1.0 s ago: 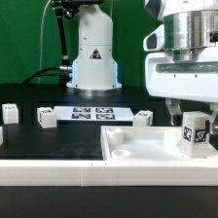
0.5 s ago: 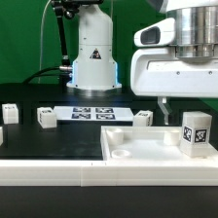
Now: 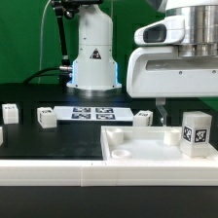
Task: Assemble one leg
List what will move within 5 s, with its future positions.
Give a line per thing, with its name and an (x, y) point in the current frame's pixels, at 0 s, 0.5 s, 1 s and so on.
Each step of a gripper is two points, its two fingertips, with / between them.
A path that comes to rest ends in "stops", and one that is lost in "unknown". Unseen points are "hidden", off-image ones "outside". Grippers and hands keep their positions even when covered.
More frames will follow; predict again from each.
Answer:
gripper: (173, 127)/(216, 126) (177, 128)/(212, 126) (184, 127)/(204, 126) (183, 128)/(202, 129) (186, 126)/(198, 130) (186, 126)/(199, 130) (172, 123)/(211, 128) (173, 125)/outside (176, 127)/outside (187, 128)/(206, 127) (185, 127)/(204, 128)

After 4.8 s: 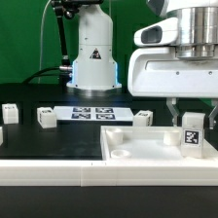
white table leg with tags: (193, 135) (194, 135) (194, 135) (195, 135) (195, 135) (195, 135) (195, 135) (195, 135) (192, 135) (187, 135) (174, 134)
white square tabletop: (159, 148) (159, 148) (159, 148) (159, 148) (159, 148) (159, 148) (159, 148) (159, 148) (157, 146) (153, 145) (140, 143)
gripper: (185, 127)/(205, 128) (190, 126)/(205, 129) (190, 127)/(205, 130) (183, 125)/(214, 132) (181, 125)/outside (176, 126)/outside (177, 126)/outside (183, 127)/(208, 127) (186, 127)/(204, 127) (179, 127)/(199, 128) (167, 125)/(185, 129)

